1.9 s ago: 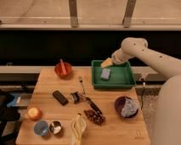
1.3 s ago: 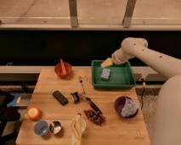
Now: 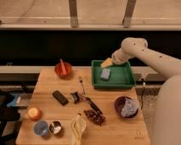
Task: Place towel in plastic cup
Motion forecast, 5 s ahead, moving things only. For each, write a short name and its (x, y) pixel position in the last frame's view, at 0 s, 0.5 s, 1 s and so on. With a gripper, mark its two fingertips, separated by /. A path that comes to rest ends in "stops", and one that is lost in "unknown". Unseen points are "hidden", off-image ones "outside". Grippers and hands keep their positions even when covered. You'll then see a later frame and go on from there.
blue-gray towel: (130, 108) (130, 108) (130, 108) (130, 108) (129, 108) (129, 108) (128, 108) (125, 101) (117, 89) (100, 80) (85, 78)
robot's right gripper: (105, 66)/(120, 63) (107, 67)/(123, 63) (116, 76)/(134, 74) (121, 90)/(140, 90) (125, 99)/(145, 102) (125, 103)/(138, 105) (130, 105)/(132, 105) (129, 98)/(131, 98) (122, 84)/(123, 84) (103, 75)/(104, 74) (85, 73)/(86, 72)

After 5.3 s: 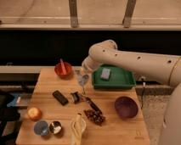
blue-gray towel: (82, 78) (73, 85) (64, 92) (55, 98) (54, 99) (50, 103) (43, 112) (40, 118) (39, 125) (40, 126) (40, 126)
robot's right gripper: (85, 73)/(86, 72) (81, 75)/(82, 74) (68, 85)/(69, 84) (56, 92)/(57, 91) (56, 92)/(57, 91) (53, 98)/(53, 96) (45, 106)/(46, 105) (41, 112)/(42, 111) (39, 119)/(40, 118) (42, 123)/(44, 119) (39, 127)/(49, 113)

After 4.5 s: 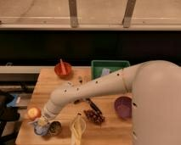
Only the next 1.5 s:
robot's right gripper: (42, 123)/(44, 119) (39, 127)/(49, 113) (39, 127)/(50, 109) (42, 115)/(54, 97)

